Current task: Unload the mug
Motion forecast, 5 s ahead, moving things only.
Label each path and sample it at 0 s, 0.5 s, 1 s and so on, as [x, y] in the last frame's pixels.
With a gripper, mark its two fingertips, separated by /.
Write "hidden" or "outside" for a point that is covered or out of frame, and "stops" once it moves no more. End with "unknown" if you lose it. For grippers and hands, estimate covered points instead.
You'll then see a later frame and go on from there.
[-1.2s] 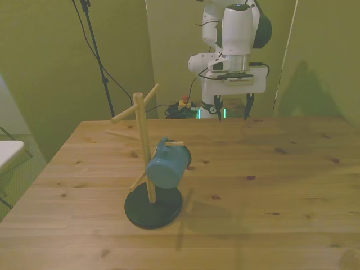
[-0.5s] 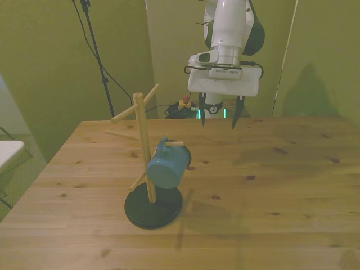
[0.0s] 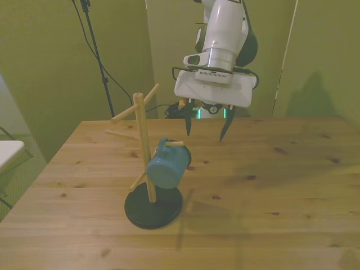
blue enamel mug: [169, 164] [169, 164] [169, 164] [169, 164] [169, 164] [169, 164] [168, 163] [170, 160] [175, 154] [188, 150] [214, 154]
gripper: [190, 134]/[220, 139] [179, 144]/[210, 152] [177, 151]/[207, 161] [172, 157]/[201, 169] [165, 162]/[194, 175] [172, 165]/[190, 173] [183, 168]/[189, 171] [188, 169]/[188, 169] [191, 159]/[191, 159] [203, 154]/[203, 154] [231, 156]/[231, 156]

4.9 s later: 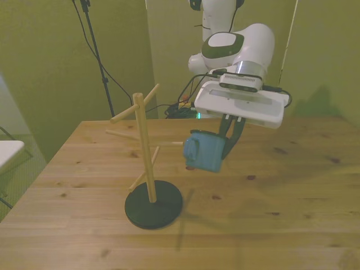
blue enamel mug: [204, 151] [251, 167] [258, 156] [246, 145] [240, 146] [222, 153] [219, 160] [219, 166] stops
gripper: [222, 155]/[222, 155] [269, 168]/[269, 168] [272, 155]/[272, 155] [262, 142]/[262, 142] [256, 143]/[256, 143] [237, 152]/[237, 152] [232, 161]/[232, 161] [232, 167]/[232, 167] [233, 168]/[233, 168] [231, 168]/[235, 168] [218, 157]/[233, 158]

